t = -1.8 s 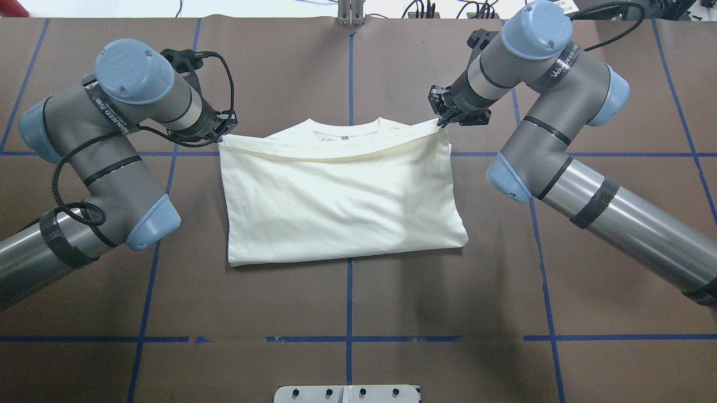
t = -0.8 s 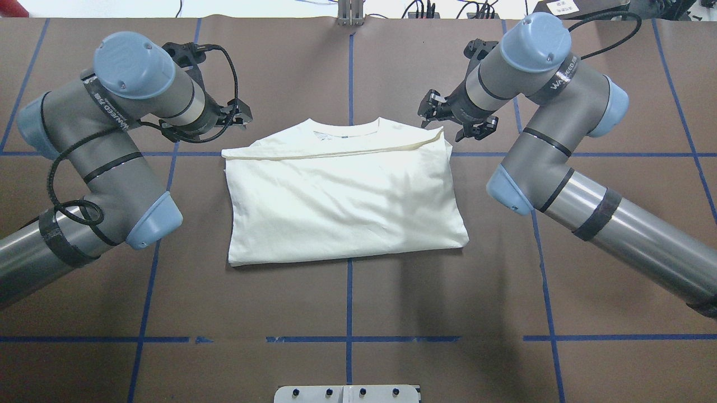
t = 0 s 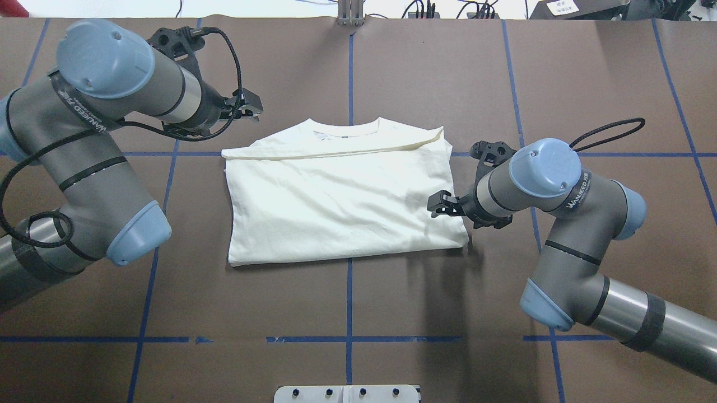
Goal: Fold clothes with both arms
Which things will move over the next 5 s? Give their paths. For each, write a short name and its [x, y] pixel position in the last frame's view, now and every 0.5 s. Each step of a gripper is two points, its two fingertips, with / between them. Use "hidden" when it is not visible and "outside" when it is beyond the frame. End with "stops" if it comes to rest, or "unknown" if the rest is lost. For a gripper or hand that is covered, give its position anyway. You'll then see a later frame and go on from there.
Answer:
cream T-shirt: [344, 194] [344, 194] [357, 204] [378, 221] [422, 263] [431, 272] [431, 272] [431, 272] [431, 272] [431, 272] [425, 268]
robot's left gripper: [210, 132]/[254, 118] [213, 132]/[256, 118] [213, 132]/[257, 118] [213, 132]/[257, 118] [222, 140]/[266, 125] [251, 201]/[293, 181] [287, 293]/[321, 269] [291, 312]/[318, 290] [294, 313]/[315, 297] [302, 308]/[306, 304] [299, 292]/[299, 292]
robot's right gripper: [434, 213]/[473, 223] [439, 224]/[472, 232] [453, 236]/[455, 237] [492, 284]/[492, 284] [543, 357]/[544, 358] [513, 323]/[543, 329] [487, 229]/[530, 246] [484, 213]/[526, 230] stops

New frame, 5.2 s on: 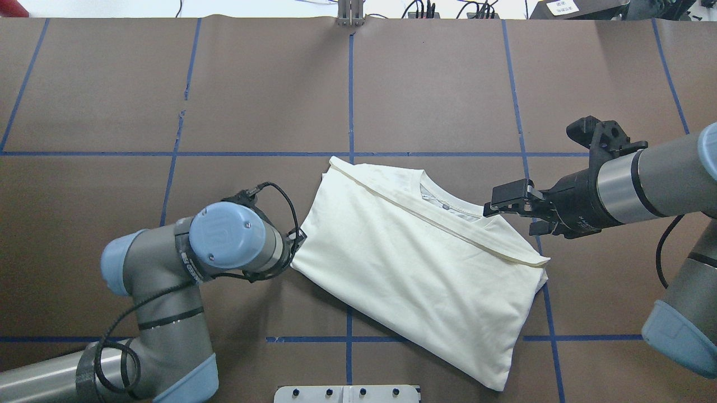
cream T-shirt: [420, 265] [392, 241] [364, 208] [361, 199] stops
robot's left gripper: [287, 261]/[287, 261] [280, 167]/[281, 167] [294, 104]/[295, 104] [301, 96]/[302, 95] [293, 98]/[294, 98] [279, 99]/[293, 91] [259, 106]/[294, 89] [237, 121]/[277, 104] [224, 135]/[266, 118] [229, 145]/[271, 128] [229, 148]/[271, 131]
robot's right gripper: [485, 212]/[527, 229] [486, 211]/[528, 228] [486, 209]/[528, 227] [486, 209]/[528, 226] [485, 209]/[527, 226] [484, 209]/[526, 226] [467, 210]/[508, 225] [421, 231]/[466, 235] [388, 252]/[431, 252] [394, 270]/[437, 267] [401, 284]/[444, 281]

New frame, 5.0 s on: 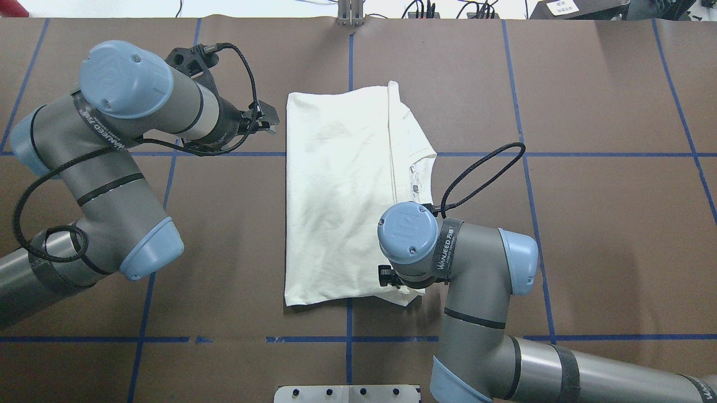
robot's left gripper: [229, 148]/[271, 130] [234, 154]/[275, 137] [241, 163]/[282, 145] [246, 168]/[286, 150] [254, 205]/[291, 183] [279, 288]/[308, 260] [280, 316]/[308, 289] [279, 316]/[305, 290] [286, 311]/[300, 296] [293, 302]/[294, 301] [293, 299]/[294, 298]
robot's right gripper: [401, 284]/[444, 280] [409, 287]/[452, 282] [427, 270]/[470, 264] [446, 252]/[490, 246] [414, 229]/[460, 224] [396, 223]/[442, 219] [396, 222]/[442, 217] [398, 219]/[444, 215] [398, 218]/[444, 214] [399, 217]/[445, 214] [393, 227]/[439, 234]

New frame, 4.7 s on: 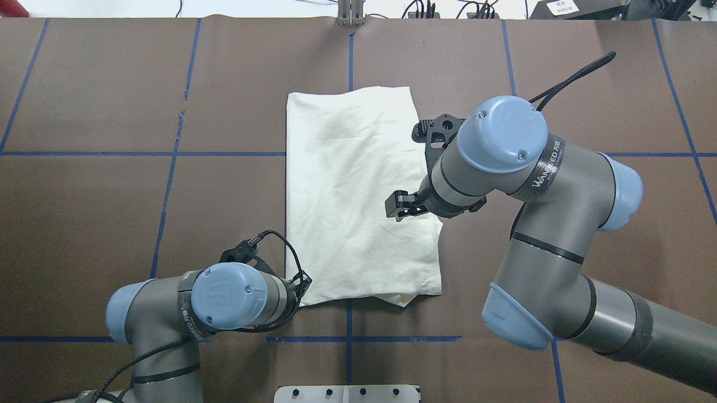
robot's right gripper: [399, 217]/[446, 215] [386, 238]/[432, 253] [392, 274]/[432, 297] [392, 280]/[431, 304] [390, 273]/[427, 297] [396, 275]/[433, 299] [396, 276]/[432, 300] [396, 277]/[433, 300] [397, 278]/[434, 301] [398, 278]/[435, 301] [392, 272]/[429, 296]

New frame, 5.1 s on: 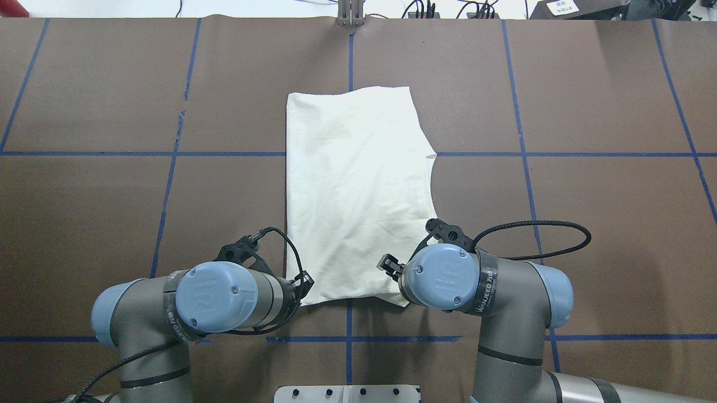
cream T-shirt: [358, 196] [358, 196] [358, 196] [358, 196] [358, 196] [358, 196] [359, 197] [360, 199] [362, 201] [361, 200] [351, 216]
robot's left gripper: [295, 301]/[296, 300] [296, 302]/[297, 301] [295, 302]/[296, 301] [295, 302]/[296, 301] [295, 301]/[296, 300] [294, 300]/[295, 300] [294, 300]/[295, 300] [294, 300]/[295, 300] [294, 300]/[295, 300] [294, 301]/[295, 300] [292, 317]/[293, 317]
robot's right gripper: [392, 272]/[429, 296] [397, 274]/[434, 297] [398, 274]/[433, 297] [410, 285]/[417, 289] [413, 287]/[414, 287] [403, 282]/[423, 295] [398, 278]/[435, 302] [400, 280]/[434, 301] [410, 289]/[420, 294] [408, 285]/[409, 286] [401, 285]/[402, 286]

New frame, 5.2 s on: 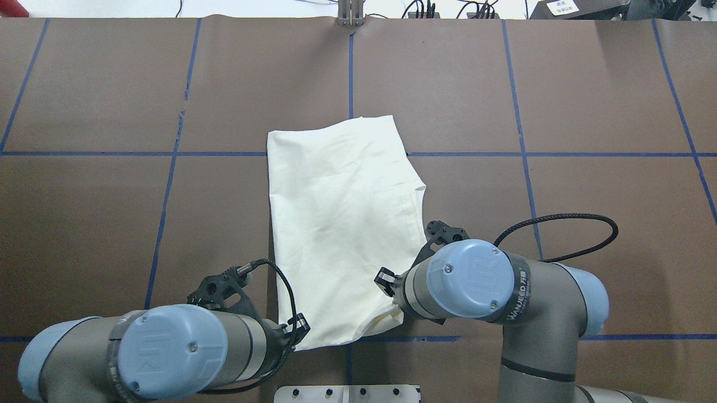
cream T-shirt: [344, 229] [342, 218] [340, 207] [338, 196] [339, 193] [341, 189] [342, 186] [342, 186] [342, 186] [341, 189] [341, 197]
robot's left gripper: [289, 340]/[290, 340] [283, 342]/[284, 342] [273, 239]/[274, 238] [269, 159]/[270, 158] [262, 140]/[277, 131] [243, 134]/[278, 117] [260, 174]/[291, 154] [279, 200]/[308, 179] [283, 206]/[313, 187] [285, 226]/[316, 211] [296, 262]/[329, 249]
robot's right gripper: [398, 298]/[399, 298] [393, 311]/[395, 311] [379, 217]/[380, 217] [361, 147]/[362, 148] [366, 129]/[379, 137] [371, 98]/[406, 118] [397, 92]/[436, 110] [412, 86]/[452, 103] [417, 84]/[457, 101] stops

